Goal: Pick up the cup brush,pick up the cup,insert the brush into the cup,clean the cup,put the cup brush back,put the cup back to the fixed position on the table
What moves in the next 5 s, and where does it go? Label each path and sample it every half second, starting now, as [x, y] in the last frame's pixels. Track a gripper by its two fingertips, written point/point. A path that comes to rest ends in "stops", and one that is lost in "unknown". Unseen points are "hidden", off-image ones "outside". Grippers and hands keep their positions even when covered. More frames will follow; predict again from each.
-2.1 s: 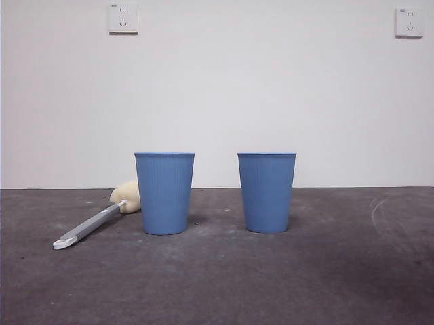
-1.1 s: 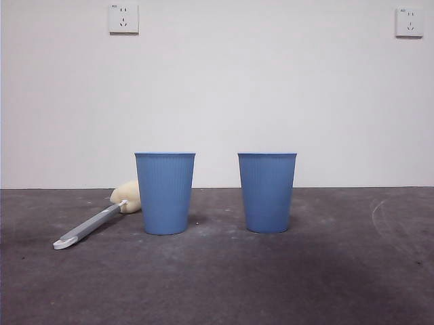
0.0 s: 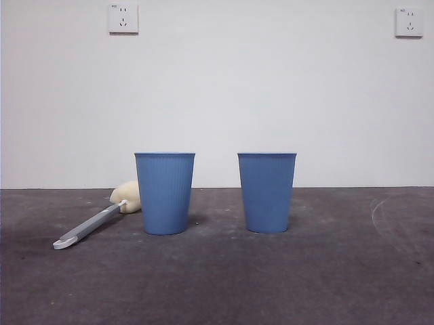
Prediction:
sponge cup brush with grey handle: [102, 215] [102, 215] [102, 215] [102, 215] [102, 215] [95, 183] [79, 101] [60, 19] [62, 22] stops
left gripper: outside [1, 71]/[37, 72] [36, 191]/[92, 192] [48, 224]/[104, 228] [58, 234]/[93, 237] [56, 200]/[71, 204] [43, 158]/[58, 161] outside outside outside outside
right gripper: outside outside outside outside outside outside outside [284, 143]/[333, 157] [260, 177]/[311, 186] [245, 200]/[295, 207] [243, 201]/[283, 207]

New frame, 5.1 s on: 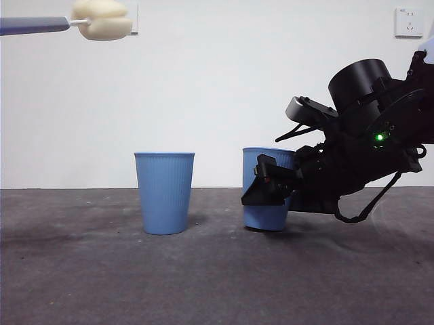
sponge cup brush with grey handle: [64, 23] [77, 51] [129, 103] [166, 135] [185, 169] [187, 188] [181, 187] [173, 172] [172, 167] [186, 178] [186, 183]
blue ribbed plastic cup: [268, 188] [284, 161] [346, 154] [357, 164] [329, 192] [321, 211] [330, 212] [331, 208] [317, 200] [307, 195] [306, 195]
left gripper: outside outside outside [0, 140]/[14, 134] [20, 154]/[39, 147] [19, 166]/[41, 157] [4, 169]/[27, 160] outside outside [24, 159]/[42, 151] [28, 169]/[41, 161]
right gripper: [243, 201]/[282, 207] [265, 184]/[306, 183] [366, 193]/[385, 176] [395, 210]/[405, 188] [371, 247]/[381, 220] [368, 271]/[375, 240] [378, 271]/[383, 240] [373, 263]/[380, 234] [355, 255]/[365, 227] [340, 251]/[353, 223] [340, 251]/[352, 223]

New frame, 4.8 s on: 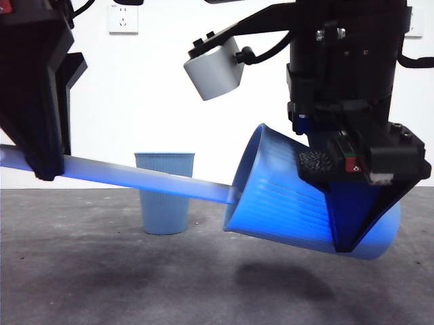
sponge cup brush with grey handle: [197, 188] [168, 173] [151, 145] [111, 91] hidden [67, 74] [86, 183] [87, 208] [89, 214] stops
blue ribbed plastic cup: [309, 195] [300, 195] [300, 195] [286, 180] [247, 127] hidden hidden hidden hidden hidden [261, 53]
left gripper: [45, 179]/[62, 170] [0, 152]/[6, 145] outside outside outside outside [43, 196]/[62, 199] [47, 226]/[69, 228] [50, 234]/[82, 234] [41, 200]/[93, 190] [11, 59]/[50, 51]
right gripper: [344, 251]/[355, 223] [333, 252]/[346, 223] [331, 251]/[344, 223] [311, 236]/[329, 208] [254, 178]/[285, 157] outside outside outside outside outside [234, 83]/[282, 85]

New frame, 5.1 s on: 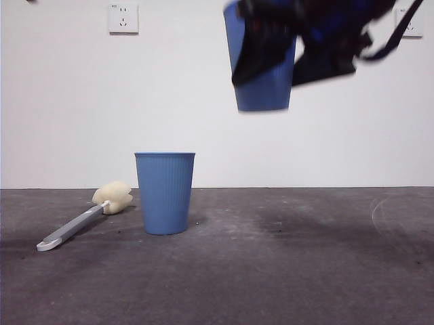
blue ribbed plastic cup: [261, 53] [256, 163] [269, 183] [269, 191] stops
left gripper: [0, 8]/[32, 1] outside outside outside [0, 20]/[3, 10] outside outside outside outside [0, 81]/[2, 73] outside
right gripper: [234, 83]/[282, 85] [234, 185]/[274, 184] [246, 203]/[285, 201] [246, 210]/[285, 208] [255, 217]/[306, 214] [308, 170]/[368, 196] outside outside outside outside outside

